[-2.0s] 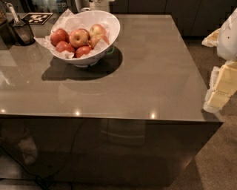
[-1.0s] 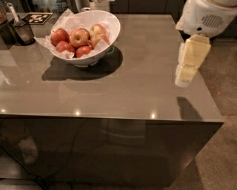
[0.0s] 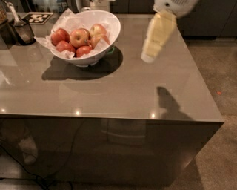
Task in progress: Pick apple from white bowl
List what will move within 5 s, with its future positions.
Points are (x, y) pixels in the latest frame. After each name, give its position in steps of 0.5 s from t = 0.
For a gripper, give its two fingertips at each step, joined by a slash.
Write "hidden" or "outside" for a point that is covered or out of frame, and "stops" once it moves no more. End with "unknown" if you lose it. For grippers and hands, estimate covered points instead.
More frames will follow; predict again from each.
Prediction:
robot gripper with yellow fingers: (147, 60)/(156, 7) (134, 47)/(143, 4) (120, 35)/(130, 0) (103, 32)/(115, 0) (86, 30)/(99, 1) (74, 29)/(87, 2) (69, 33)/(80, 6) (67, 38)/(77, 11) (69, 41)/(78, 17) (72, 46)/(80, 23) (73, 49)/(81, 26)

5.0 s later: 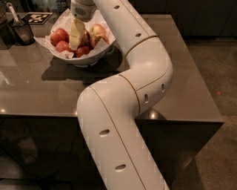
robot gripper with yellow fingers: (73, 49)/(81, 26) (75, 46)/(81, 30) (75, 45)/(80, 31) (74, 45)/(80, 31) (72, 47)/(79, 29) (71, 48)/(79, 28) (70, 49)/(79, 27) (71, 51)/(79, 29) (73, 50)/(79, 31) stops

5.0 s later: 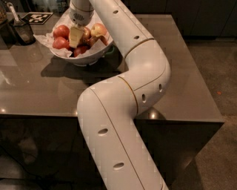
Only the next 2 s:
red-yellow apple: (77, 38) (78, 35) (79, 32) (74, 19) (69, 7)
robot gripper with yellow fingers: (73, 46)/(79, 33) (73, 42)/(80, 29) (73, 38)/(81, 26) (69, 27)/(78, 14) (64, 16)/(73, 3)

